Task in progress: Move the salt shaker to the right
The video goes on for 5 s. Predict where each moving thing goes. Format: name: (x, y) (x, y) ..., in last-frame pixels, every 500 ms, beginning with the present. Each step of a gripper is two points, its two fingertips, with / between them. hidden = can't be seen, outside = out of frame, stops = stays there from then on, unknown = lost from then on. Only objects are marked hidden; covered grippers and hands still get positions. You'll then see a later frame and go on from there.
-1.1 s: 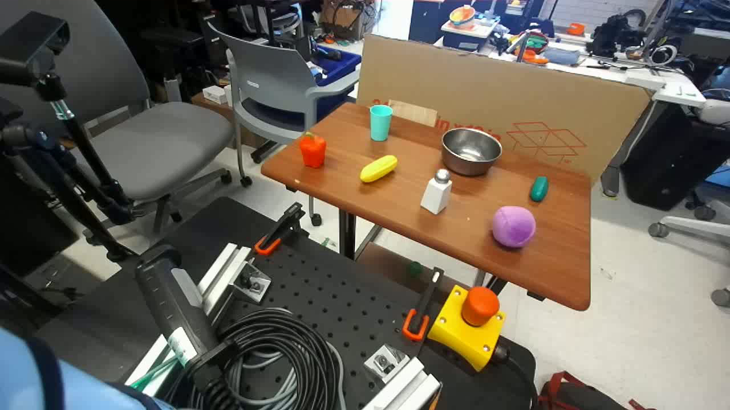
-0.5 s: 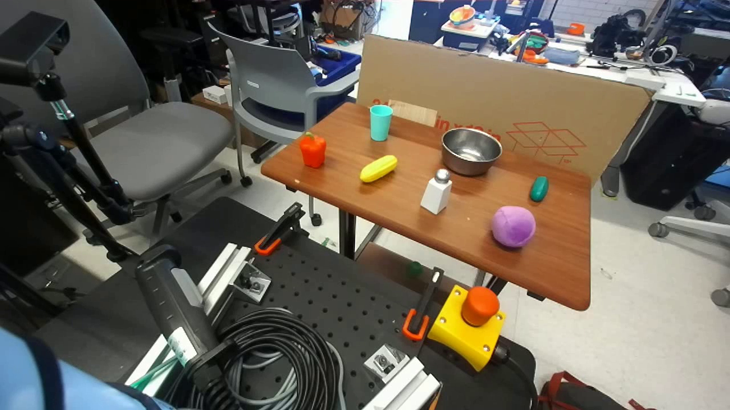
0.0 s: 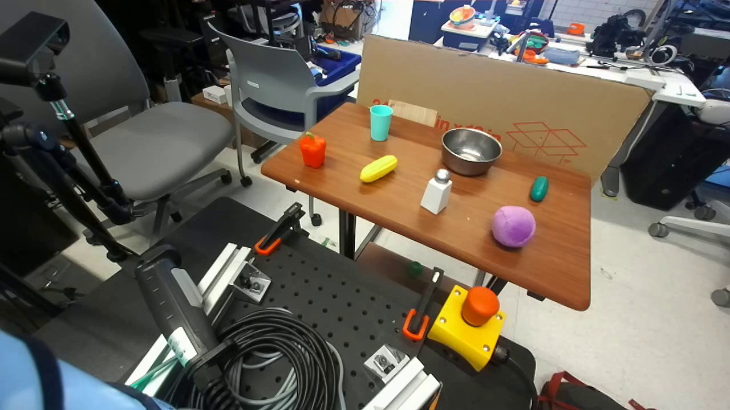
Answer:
white salt shaker with silver cap: (436, 192) (436, 192) (436, 192) (436, 192) (436, 192) (436, 192) (440, 189) (475, 164) (510, 139) (547, 129) (596, 175)
gripper: outside outside outside (486, 79)/(406, 60) (491, 144)/(426, 125) (478, 180)/(426, 160) (466, 191)/(422, 172) (441, 183)/(423, 175) (458, 129)/(442, 119) (586, 128)/(565, 113) (659, 195)/(637, 177)

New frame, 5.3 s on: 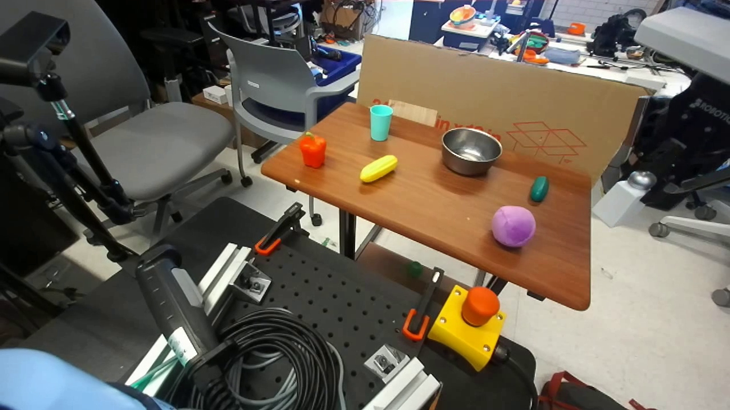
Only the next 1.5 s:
white salt shaker with silver cap: (622, 199) (583, 201) (570, 205) (560, 202)
gripper: (645, 203)/(625, 186) (602, 201)/(587, 188) (586, 208)/(572, 196) (585, 182)/(555, 160)

